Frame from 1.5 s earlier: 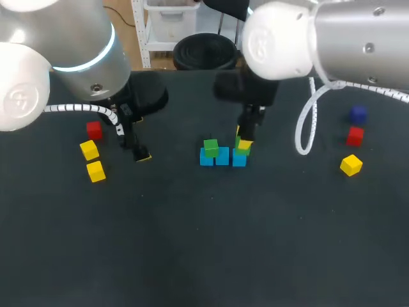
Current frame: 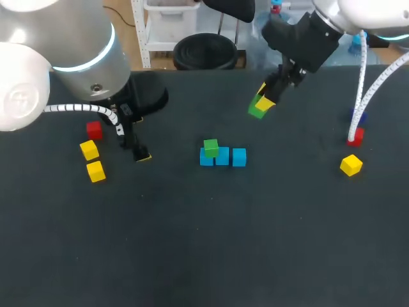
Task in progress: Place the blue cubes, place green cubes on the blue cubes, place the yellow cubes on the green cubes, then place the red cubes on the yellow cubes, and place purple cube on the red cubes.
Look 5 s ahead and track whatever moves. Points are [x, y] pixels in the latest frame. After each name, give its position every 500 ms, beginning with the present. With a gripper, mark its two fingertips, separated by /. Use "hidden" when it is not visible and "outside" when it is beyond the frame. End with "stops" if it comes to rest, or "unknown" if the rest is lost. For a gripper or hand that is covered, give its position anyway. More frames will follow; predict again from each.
green cube: [259, 107] [252, 117] [245, 126] [244, 127] [242, 128] [236, 130] [236, 135] [236, 141] [233, 149] [232, 152] [237, 149]
robot's right gripper: [260, 108]/[260, 100] [253, 123]/[253, 115] [244, 128]/[245, 121] [244, 128]/[245, 121] [244, 128]/[244, 121] [234, 129]/[233, 122] [232, 136]/[231, 130] [234, 140]/[233, 135] [232, 149]/[232, 143] [233, 154]/[234, 146] [234, 150]/[235, 141]

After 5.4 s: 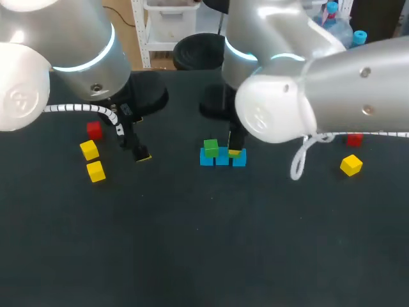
green cube: [235, 148] [237, 144] [240, 139] [236, 144] [235, 146] [234, 148] stops
robot's right gripper: [234, 152]/[234, 142] [233, 151]/[232, 140] [240, 142]/[238, 133] [235, 147]/[232, 138] [235, 146]/[233, 138] [235, 151]/[234, 143] stops

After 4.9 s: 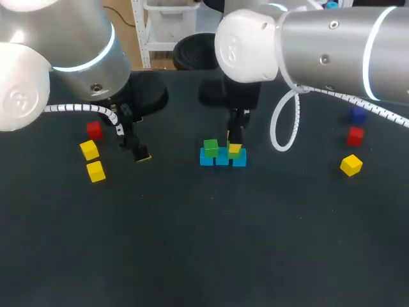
robot's right gripper: [234, 151]/[233, 144] [234, 151]/[232, 144] [233, 150]/[232, 143] [233, 153]/[230, 141] [230, 149]/[227, 127] [226, 133]/[224, 108] [243, 121]/[247, 95] [258, 132]/[262, 104] [263, 155]/[268, 125] [257, 163]/[263, 131] [262, 153]/[272, 123]

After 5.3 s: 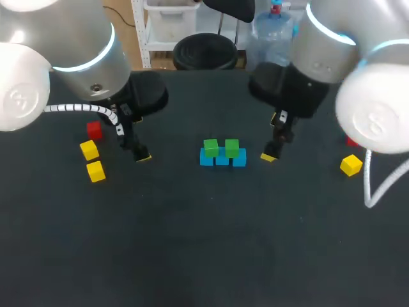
robot's right gripper: [267, 158]/[276, 126] [268, 161]/[276, 128] [293, 155]/[308, 126] [333, 164]/[359, 138] [347, 177]/[375, 156] [345, 181]/[369, 161] [341, 180]/[365, 161] [342, 179]/[364, 160] [342, 177]/[366, 158] [339, 151]/[363, 128] [351, 149]/[379, 122]

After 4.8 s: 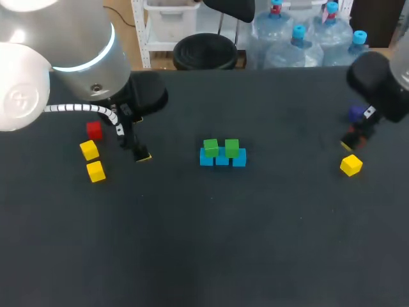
robot's left gripper: [138, 121]/[145, 156] [138, 121]/[145, 156] [138, 121]/[145, 156] [119, 114]/[131, 148] [109, 144]/[123, 175] [113, 155]/[122, 188] [112, 155]/[121, 188] [86, 152]/[98, 184] [95, 160]/[102, 192] [88, 155]/[96, 184] [92, 158]/[98, 182]

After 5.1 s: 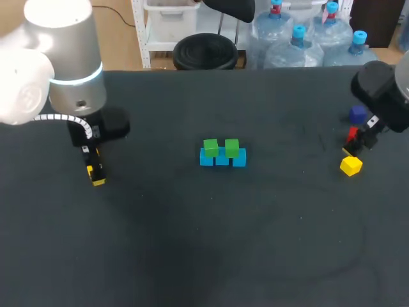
yellow cube: [96, 171] [99, 166] [104, 158] [122, 146] [123, 145] [123, 145] [151, 136] [180, 128] [198, 129] [217, 129] [219, 133]
robot's left gripper: [92, 159]/[98, 182] [94, 166]/[97, 175] [103, 153]/[103, 163] [122, 139]/[122, 151] [122, 137]/[122, 149] [123, 137]/[123, 149] [152, 127]/[150, 138] [182, 120]/[179, 131] [199, 122]/[197, 133] [217, 122]/[217, 133] [218, 126]/[218, 136]

